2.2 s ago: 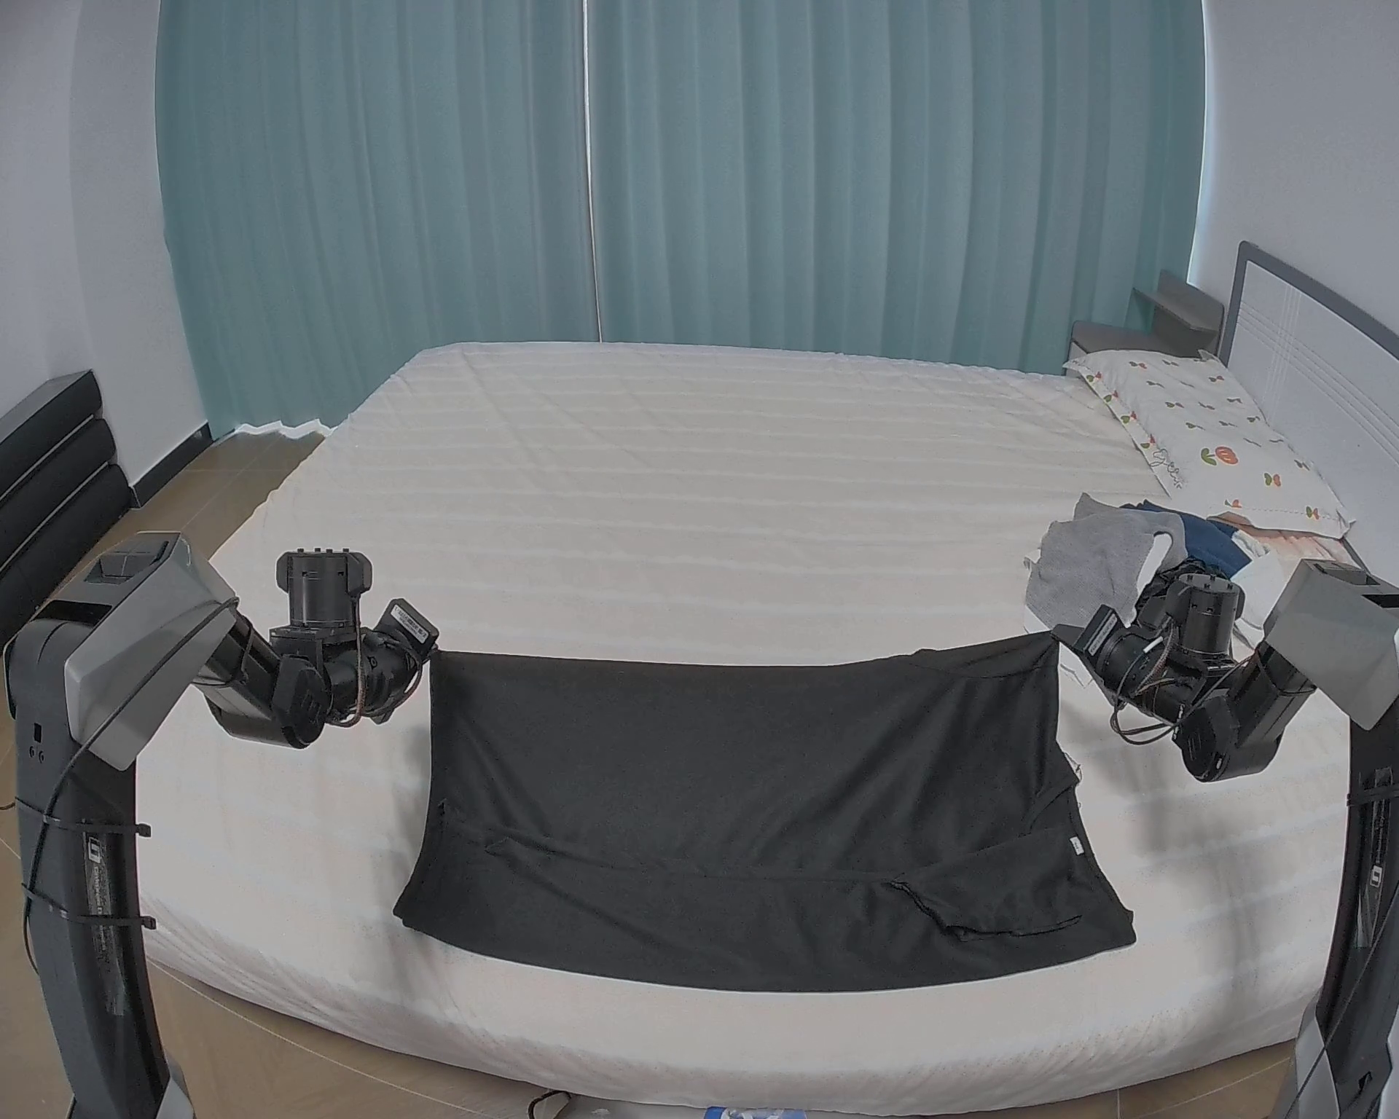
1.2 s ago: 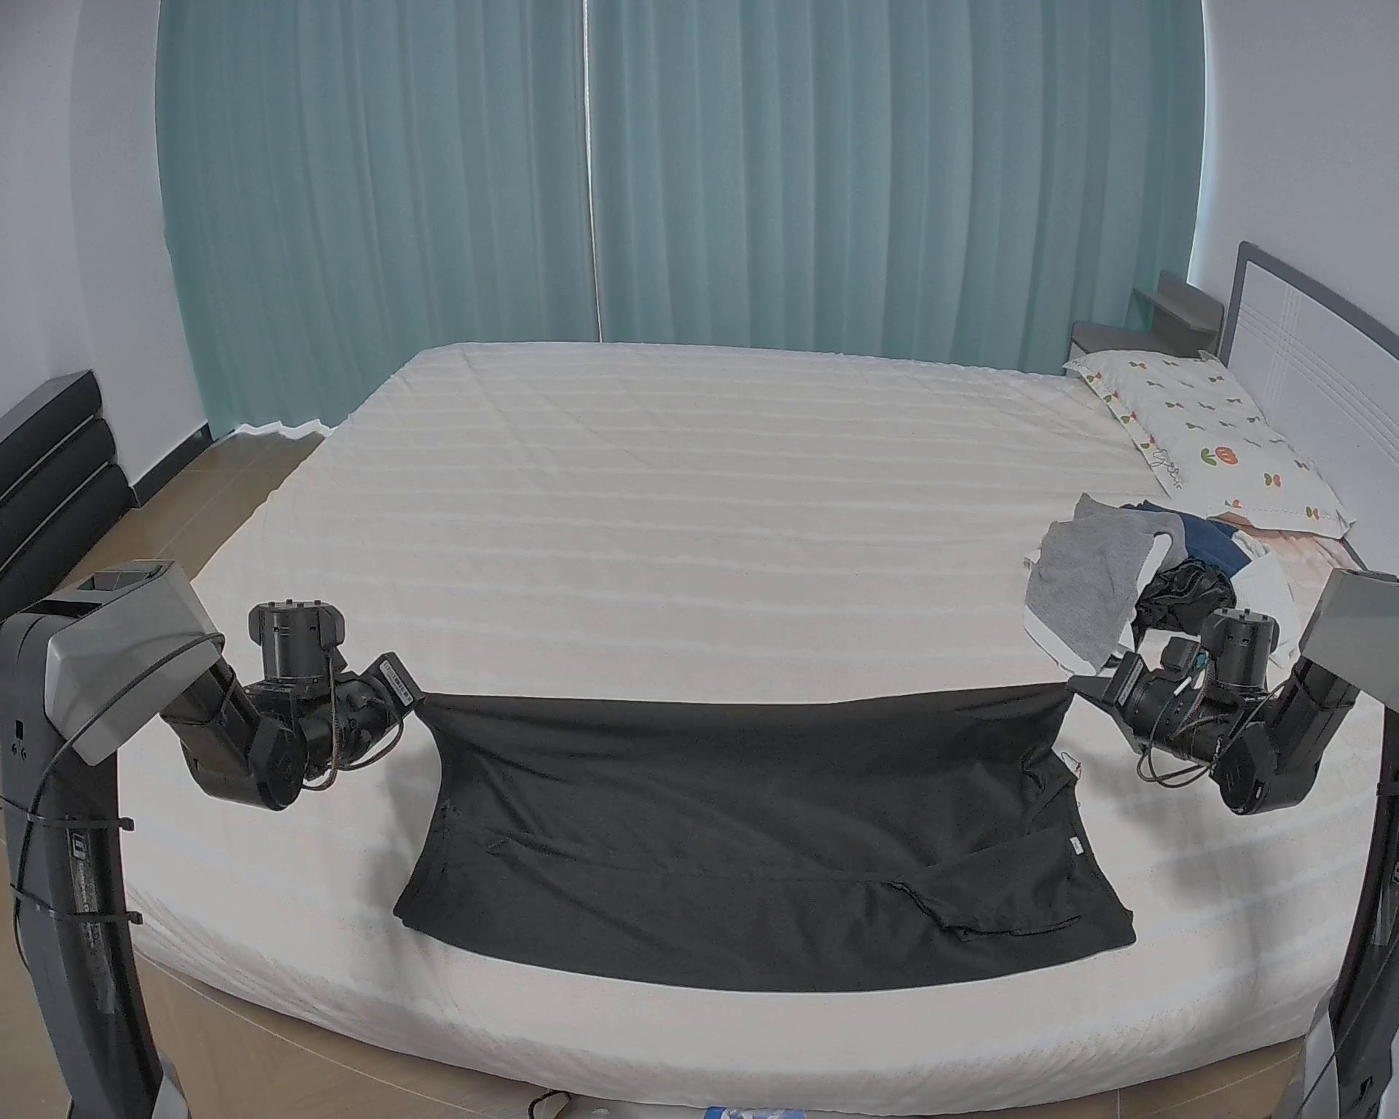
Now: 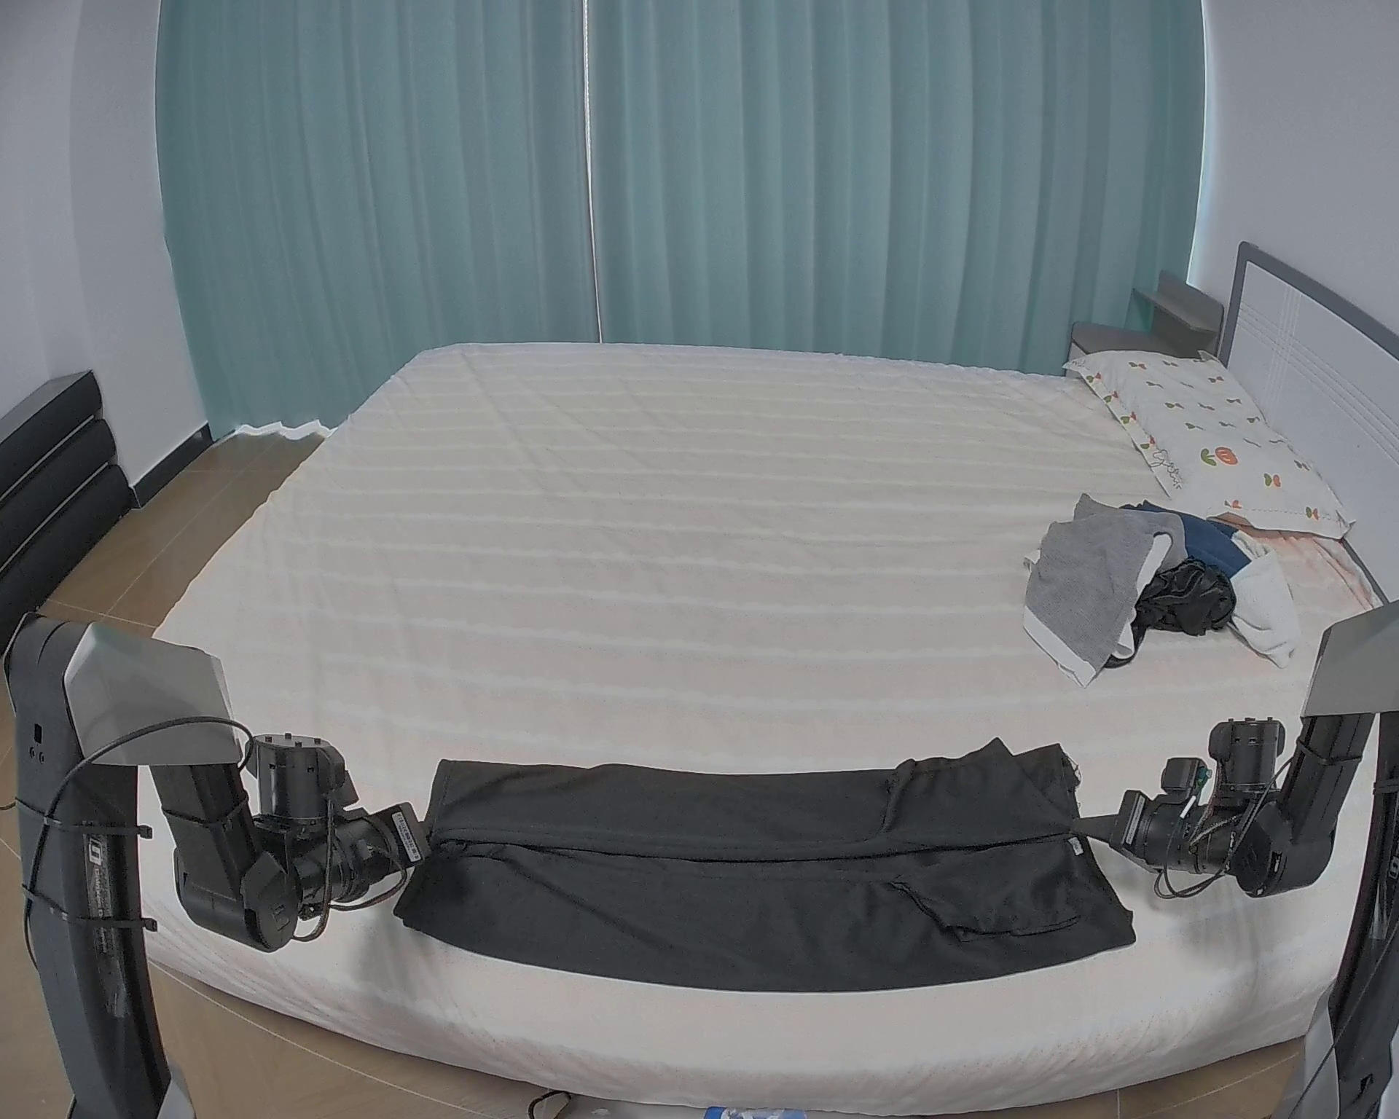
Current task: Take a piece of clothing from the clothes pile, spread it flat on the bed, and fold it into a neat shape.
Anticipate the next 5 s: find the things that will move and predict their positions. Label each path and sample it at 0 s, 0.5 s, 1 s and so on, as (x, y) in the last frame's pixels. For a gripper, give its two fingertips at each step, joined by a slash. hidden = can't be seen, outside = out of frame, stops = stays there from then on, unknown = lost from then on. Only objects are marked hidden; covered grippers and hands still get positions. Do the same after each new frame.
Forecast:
robot's left gripper: (420, 827)/(424, 826) (410, 846)/(431, 838) (356, 819)/(421, 780) (390, 786)/(447, 729) (438, 795)/(500, 740) (426, 790)/(481, 728) (445, 765)/(466, 741) (424, 761)/(427, 757) stops
robot's right gripper: (1079, 819)/(1081, 821) (1073, 820)/(1086, 828) (1071, 775)/(1111, 811) (1066, 750)/(1096, 804) (1053, 749)/(1082, 806) (1052, 751)/(1081, 806) (1052, 745)/(1081, 800) (1063, 711)/(1095, 766) (1035, 713)/(1071, 766) (1053, 743)/(1057, 749) (1068, 743)/(1071, 747)

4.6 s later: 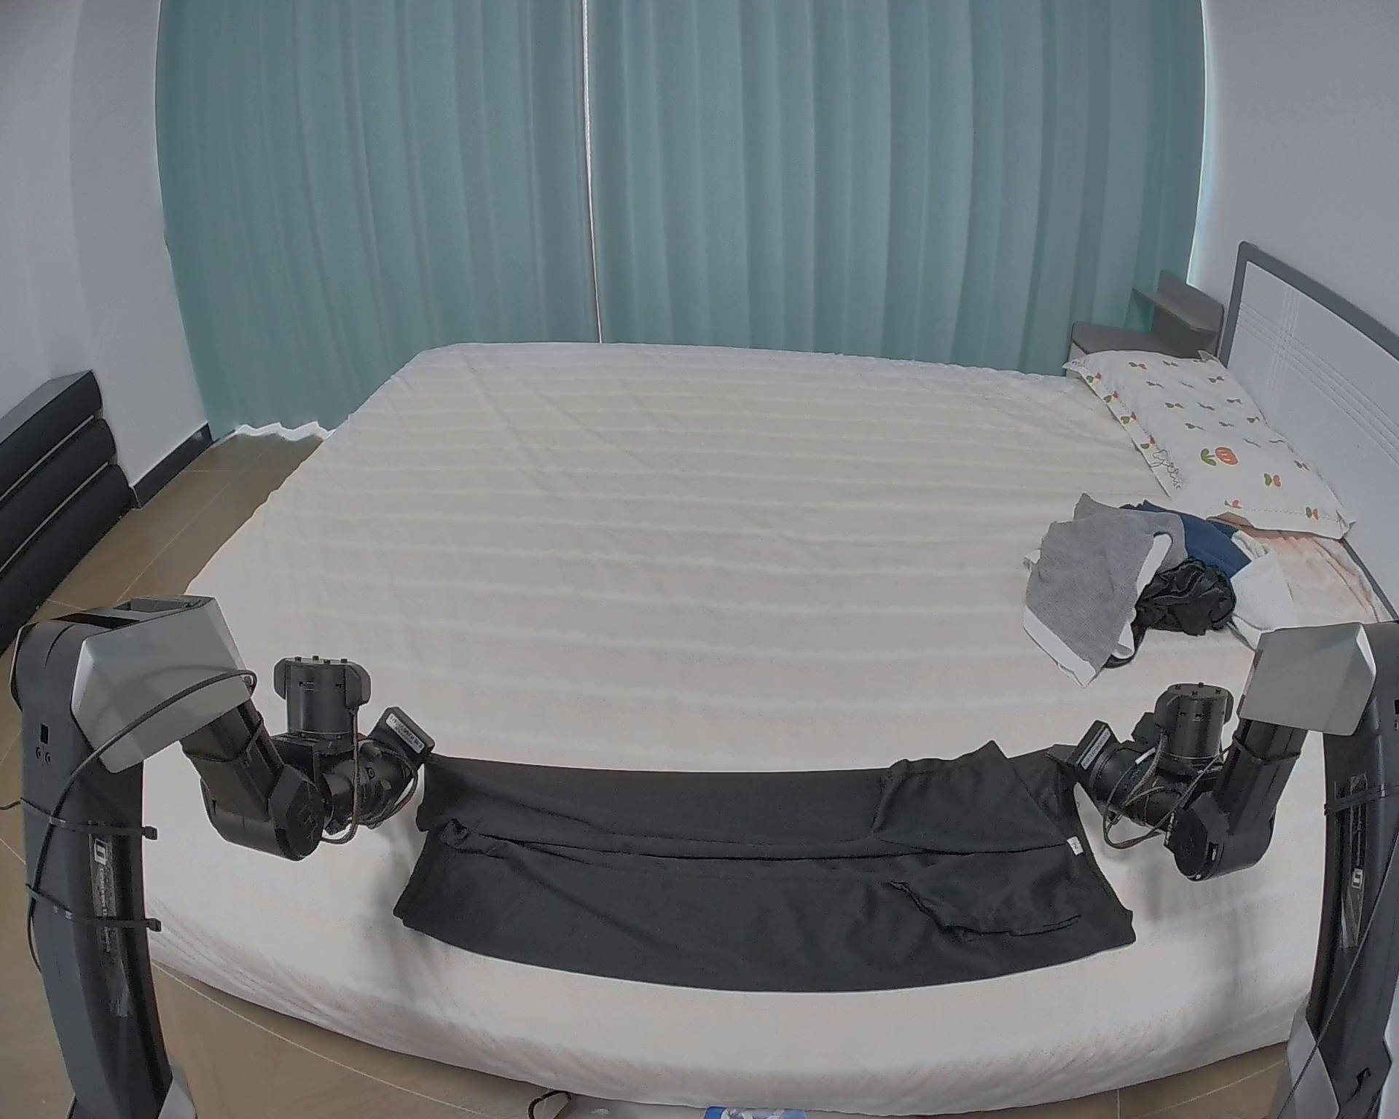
black T-shirt: (763, 868) (764, 865) (763, 868) (763, 847) (763, 809) (763, 802) (763, 802) (763, 802) (762, 804) (759, 811) (755, 818)
robot's left gripper: (421, 754)/(423, 750) (422, 757)/(425, 752) (389, 774)/(436, 703) (393, 835)/(435, 752) (404, 865)/(454, 787) (415, 866)/(475, 799) (433, 847)/(437, 843) (430, 850)/(434, 847) (418, 853)/(422, 849) (401, 869)/(405, 865) (352, 889)/(419, 830)
robot's right gripper: (1057, 744)/(1059, 747) (1066, 740)/(1074, 752) (1072, 720)/(1107, 776) (1086, 747)/(1118, 811) (1069, 792)/(1102, 854) (1063, 802)/(1098, 863) (1049, 815)/(1095, 872) (1050, 827)/(1089, 873) (1080, 859)/(1083, 862) (1088, 875)/(1092, 878) (1061, 859)/(1127, 896)

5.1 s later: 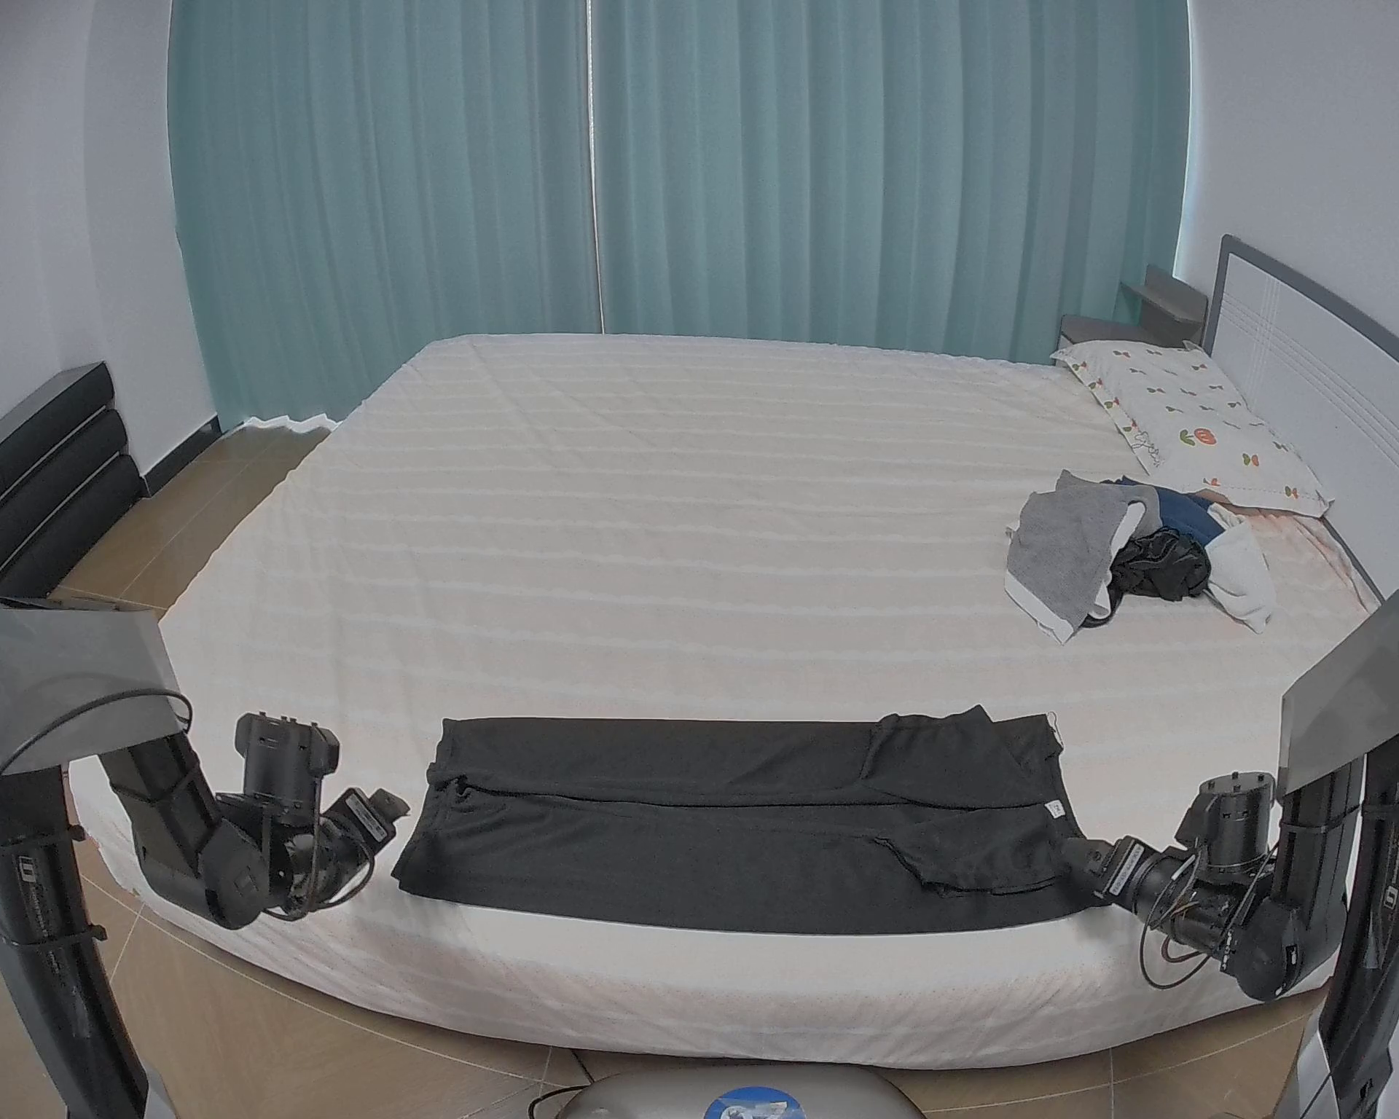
robot's left gripper: (341, 873)/(405, 811) (372, 805)/(439, 746) (404, 819)/(486, 788) (382, 812)/(468, 793) (337, 814)/(418, 789) (313, 791)/(389, 756) (344, 788)/(413, 741) (360, 880)/(431, 832) (365, 882)/(440, 841) (400, 884)/(439, 862) (413, 874)/(417, 871)
robot's right gripper: (1073, 841)/(1138, 879) (1091, 789)/(1151, 832) (1084, 784)/(1143, 828) (1079, 789)/(1138, 832) (1078, 793)/(1137, 834) (1079, 790)/(1138, 833) (1061, 793)/(1115, 840) (1048, 846)/(1102, 893) (1046, 864)/(1101, 911) (1044, 874)/(1101, 918) (1066, 890)/(1075, 897)

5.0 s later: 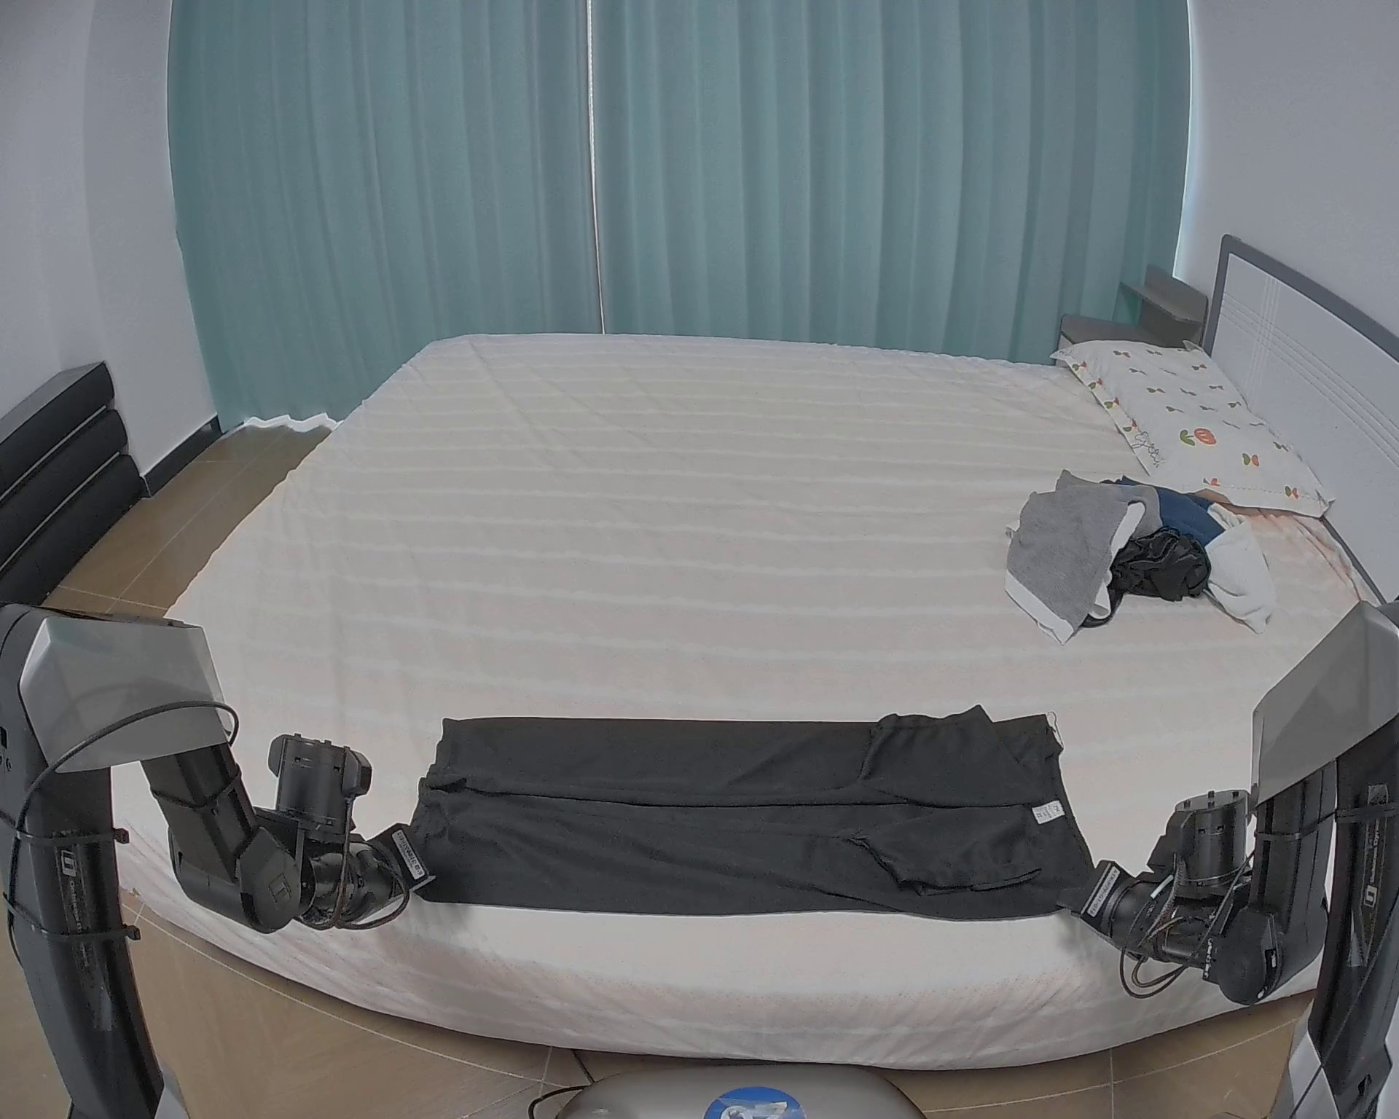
black T-shirt: (750, 813) (751, 815) (753, 819) (754, 822) (754, 830) (754, 845) (754, 859) (754, 859) (754, 859) (753, 869) (753, 886)
robot's left gripper: (413, 874)/(417, 871) (400, 868)/(405, 866) (383, 893)/(424, 871) (363, 856)/(432, 804) (363, 838)/(426, 779) (367, 849)/(430, 791) (367, 849)/(430, 791) (368, 850)/(431, 793) (368, 850)/(431, 792) (368, 845)/(428, 785) (369, 841)/(428, 779)
robot's right gripper: (1066, 890)/(1075, 897) (1092, 889)/(1095, 891) (1076, 879)/(1106, 902) (1093, 805)/(1146, 852) (1029, 837)/(1080, 891) (989, 888)/(1046, 936) (977, 877)/(1032, 928) (1002, 915)/(1006, 918) (1011, 916)/(1014, 918) (1000, 861)/(1063, 904) (982, 740)/(1039, 789)

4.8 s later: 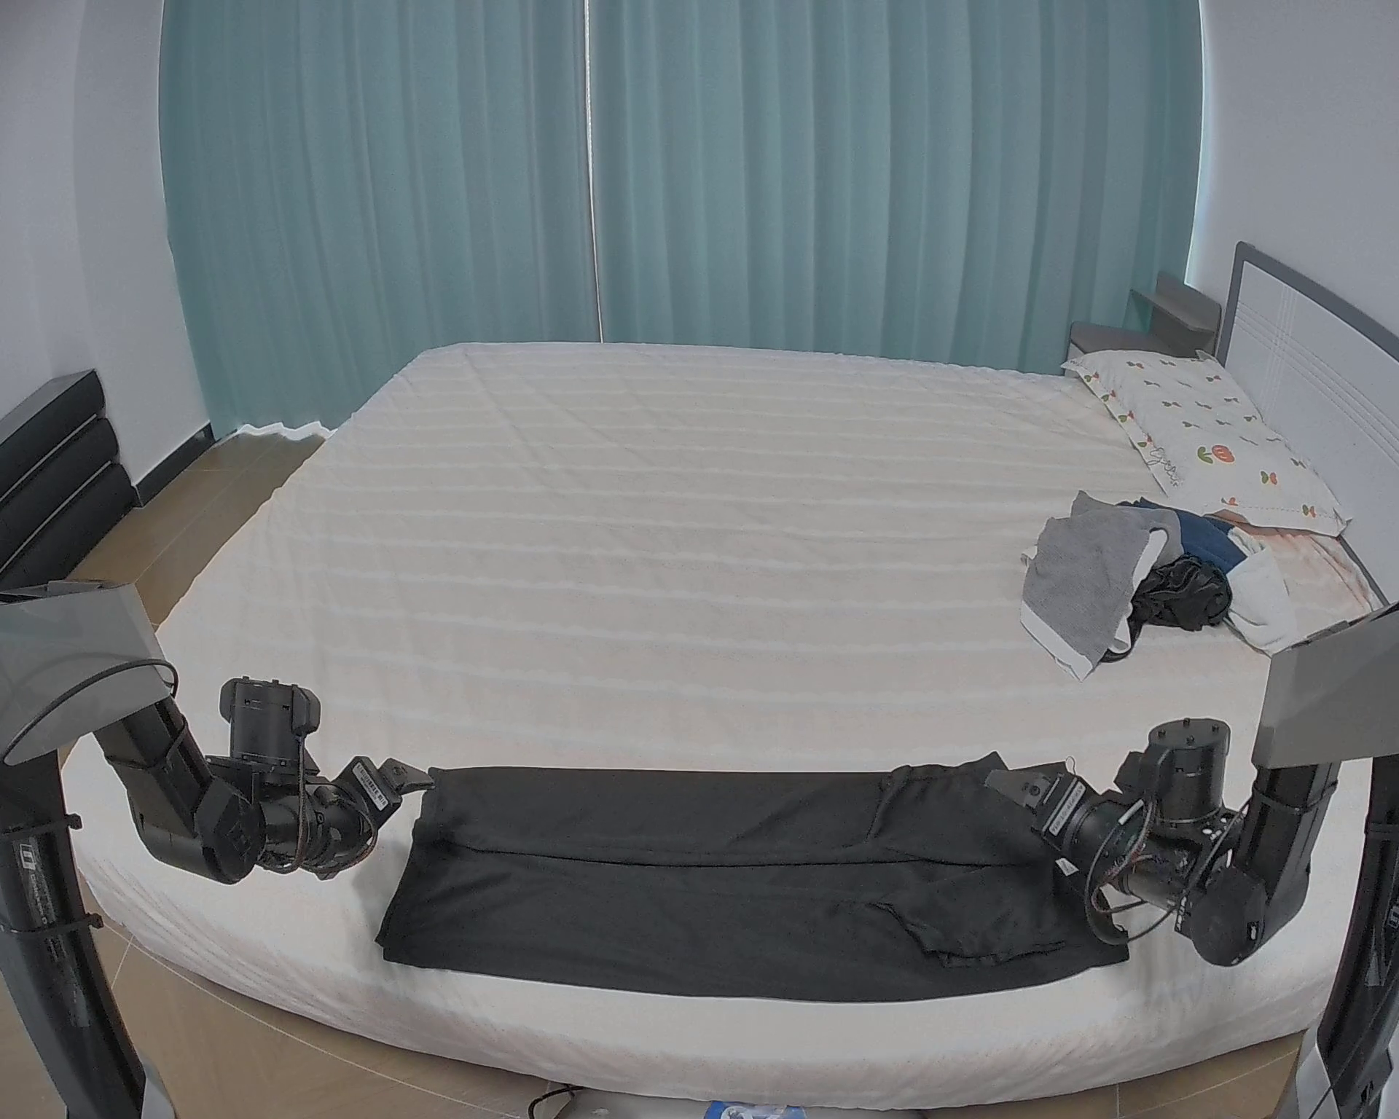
black T-shirt: (752, 879) (754, 894) (754, 893) (754, 892) (754, 892) (754, 865) (752, 857) (724, 868) stops
robot's left gripper: (368, 843)/(427, 781) (371, 842)/(430, 781) (372, 845)/(431, 784) (372, 847)/(431, 786) (374, 848)/(433, 787) (377, 848)/(436, 788) (386, 844)/(444, 781) (385, 815)/(447, 756) (367, 814)/(434, 767) (382, 825)/(449, 782) (412, 820)/(421, 814)
robot's right gripper: (998, 773)/(1055, 823) (973, 747)/(1029, 792) (1002, 779)/(1022, 792) (1022, 797)/(1039, 808) (1016, 752)/(1061, 803) (1030, 727)/(1063, 787) (1026, 727)/(1060, 787) (1023, 730)/(1057, 791) (1012, 742)/(1047, 801) (1006, 750)/(1042, 808) (1004, 752)/(1041, 810)

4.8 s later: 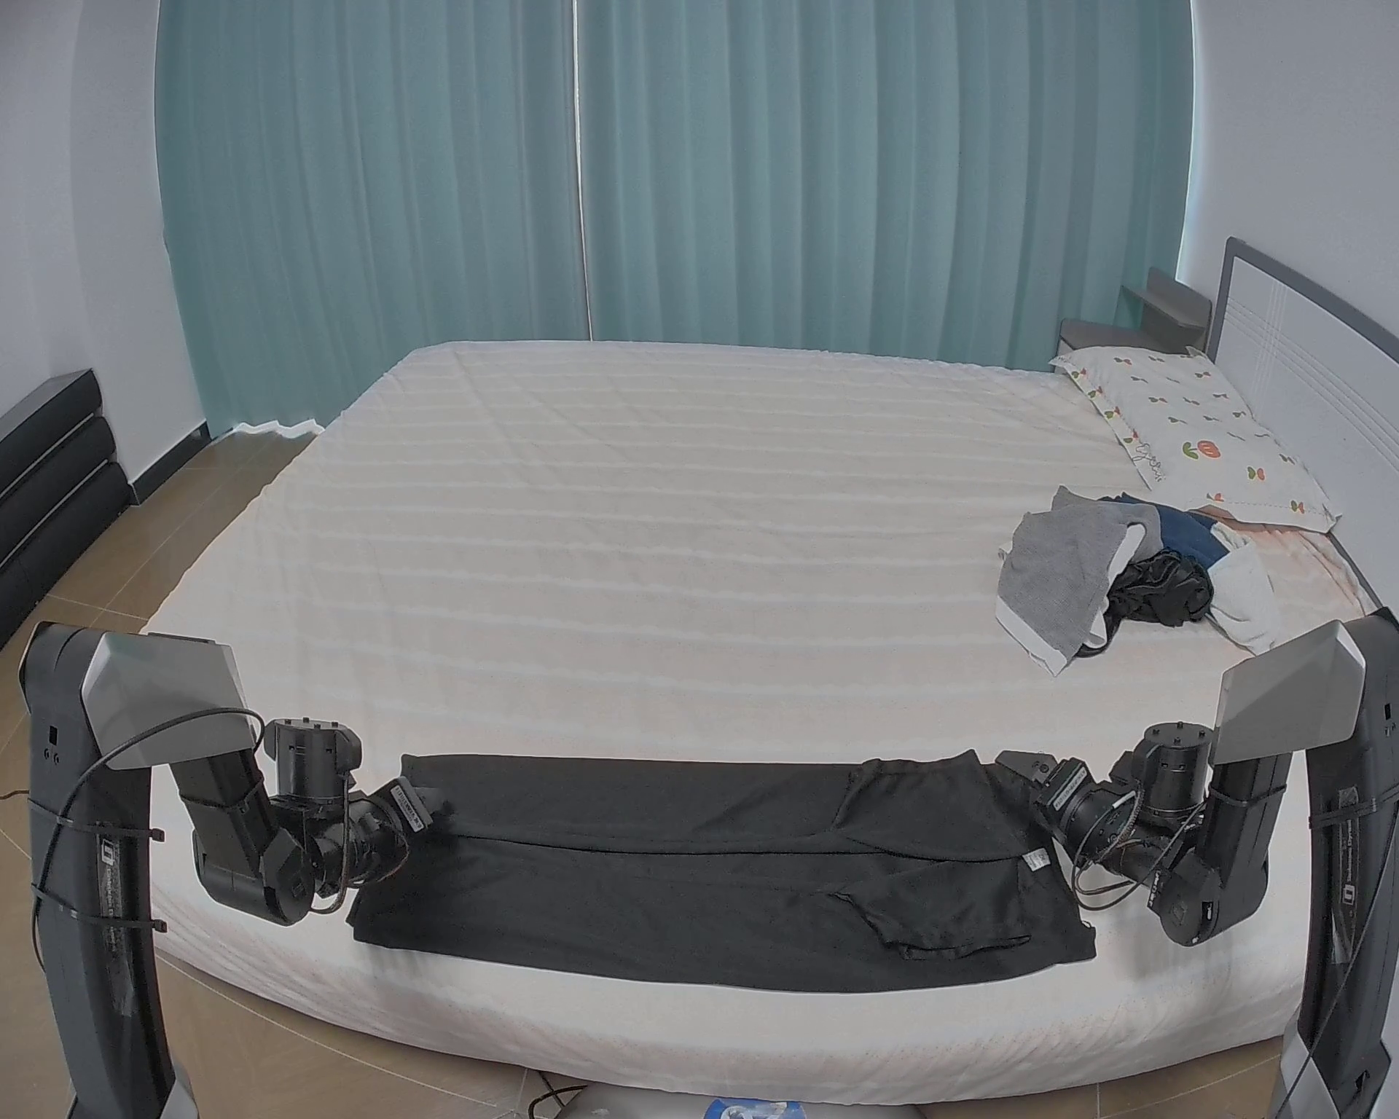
black T-shirt: (724, 870) (722, 870) (719, 871) (710, 874) (704, 874) (702, 874) (700, 850) (696, 846) (664, 848) (620, 851) (565, 856)
robot's left gripper: (394, 825)/(441, 795) (412, 820)/(418, 816) (391, 806)/(396, 803) (373, 793)/(378, 790) (358, 784)/(362, 780) (357, 786)/(362, 782) (357, 784)/(362, 780) (380, 775)/(385, 770) (421, 783)/(426, 778) (495, 774)/(501, 768) (584, 761)/(591, 756)
robot's right gripper: (1004, 752)/(1041, 810) (1004, 753)/(1041, 811) (1004, 753)/(1041, 811) (1014, 743)/(1048, 802) (1036, 724)/(1066, 786) (1030, 730)/(1061, 792) stops

